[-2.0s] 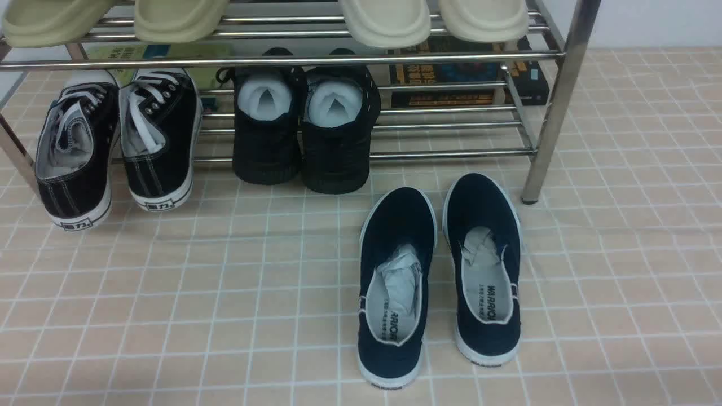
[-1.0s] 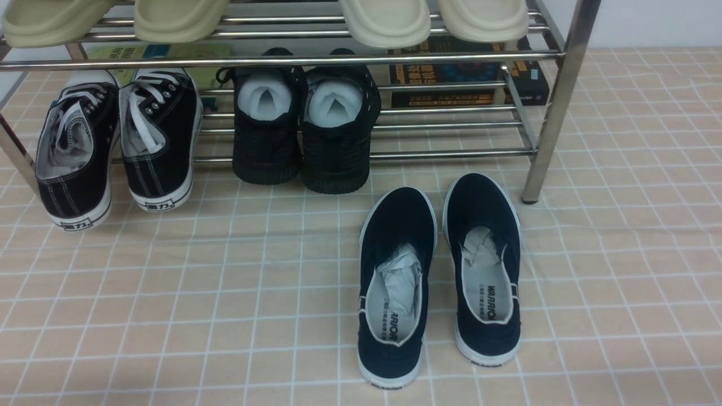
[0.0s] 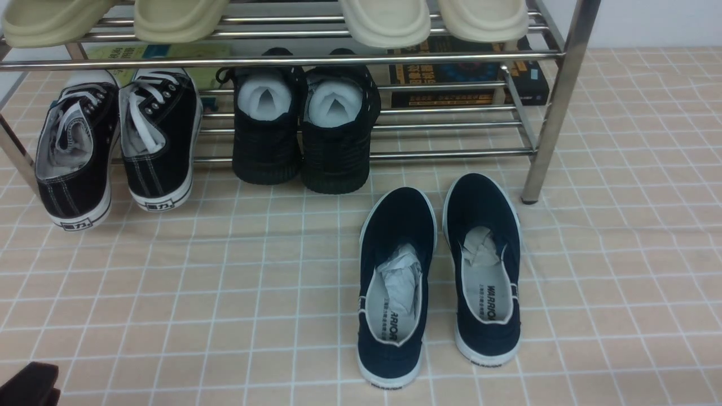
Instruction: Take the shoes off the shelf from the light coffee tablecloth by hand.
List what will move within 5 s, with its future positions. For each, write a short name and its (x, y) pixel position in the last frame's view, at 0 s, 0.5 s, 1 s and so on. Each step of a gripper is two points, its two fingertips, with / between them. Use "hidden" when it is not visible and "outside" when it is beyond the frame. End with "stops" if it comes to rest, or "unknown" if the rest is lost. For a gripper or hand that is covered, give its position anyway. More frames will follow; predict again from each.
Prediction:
black canvas sneaker with white laces: (78, 150) (78, 150) (78, 150) (78, 150) (78, 150) (62, 151) (42, 152) (23, 153) (27, 264) (43, 258) (50, 295)
robot's left gripper: (38, 395)/(36, 376) outside (18, 214)/(18, 214) outside (9, 163)/(39, 147) (36, 182)/(67, 165) (73, 191)/(79, 188) outside outside outside outside/(6, 308)

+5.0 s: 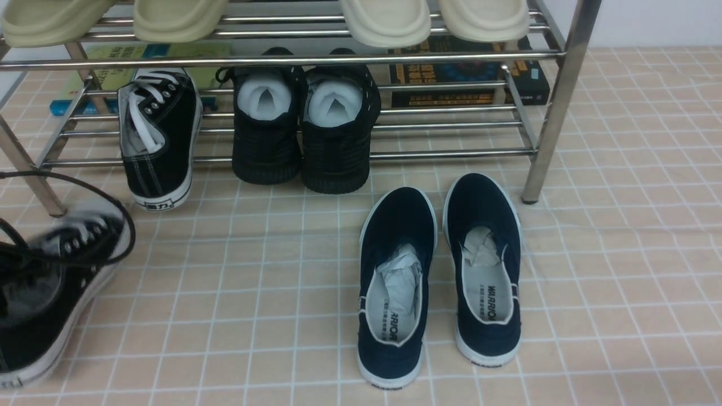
black canvas sneaker with white laces: (160, 138) (160, 138) (160, 138) (160, 138) (159, 139) (156, 142) (129, 166) (125, 258) (142, 274) (148, 297) (148, 297)
robot's left gripper: outside/(6, 308) outside (14, 184)/(14, 184) (72, 152)/(96, 144) (101, 146)/(146, 132) (135, 163)/(153, 158) (82, 152)/(83, 151) (88, 292)/(90, 292) (107, 297)/(111, 296) (85, 304)/(114, 296) (7, 288)/(10, 288)

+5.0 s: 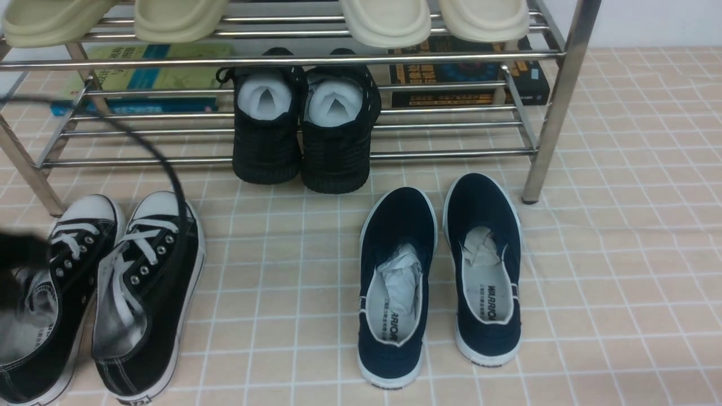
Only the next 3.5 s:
robot's left gripper: (7, 288)/(10, 288) (70, 373)/(70, 373) (33, 353)/(34, 353) (14, 400)/(16, 400) outside stops

